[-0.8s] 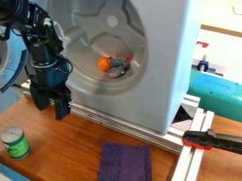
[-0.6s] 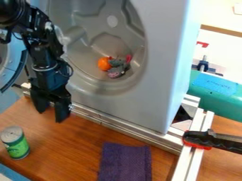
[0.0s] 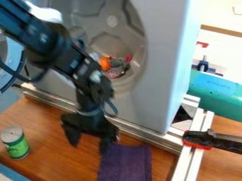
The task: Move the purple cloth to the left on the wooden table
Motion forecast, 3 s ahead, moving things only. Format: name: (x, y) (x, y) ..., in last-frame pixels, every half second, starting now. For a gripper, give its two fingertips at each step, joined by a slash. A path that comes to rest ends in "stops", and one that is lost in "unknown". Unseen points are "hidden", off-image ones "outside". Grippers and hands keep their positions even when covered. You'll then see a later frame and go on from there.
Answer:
purple cloth: (125, 164) (125, 164) (122, 164) (94, 170) (83, 170) stops
black robot gripper: (74, 146)/(103, 153) (104, 157)/(135, 168) (105, 169)/(133, 177) (71, 179)/(98, 180) (54, 174)/(78, 180) (53, 146)/(75, 160) (52, 130)/(74, 147)

